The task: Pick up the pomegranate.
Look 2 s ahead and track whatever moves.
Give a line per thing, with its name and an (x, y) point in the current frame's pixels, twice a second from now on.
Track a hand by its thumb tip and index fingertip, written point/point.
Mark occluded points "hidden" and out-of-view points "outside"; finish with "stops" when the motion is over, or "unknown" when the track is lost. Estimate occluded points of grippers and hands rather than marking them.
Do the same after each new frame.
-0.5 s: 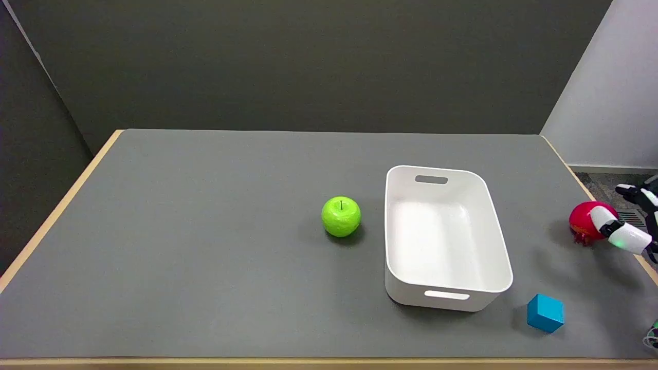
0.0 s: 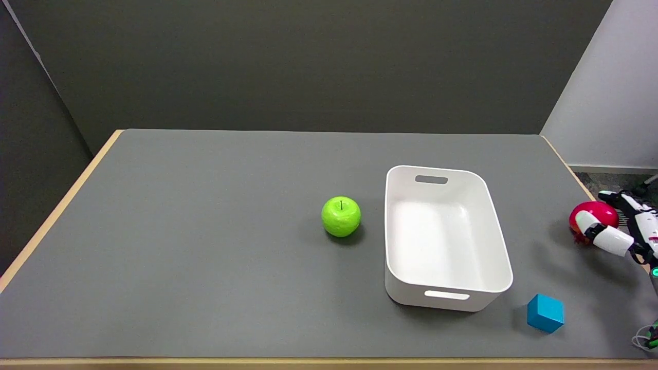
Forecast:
red pomegranate: (593, 221) (588, 219) (585, 219) (567, 180) (539, 139)
robot hand: (580, 214)/(599, 193) (569, 224)/(588, 193) (564, 224)/(582, 196) (539, 192)/(564, 157) (511, 160)/(535, 113)

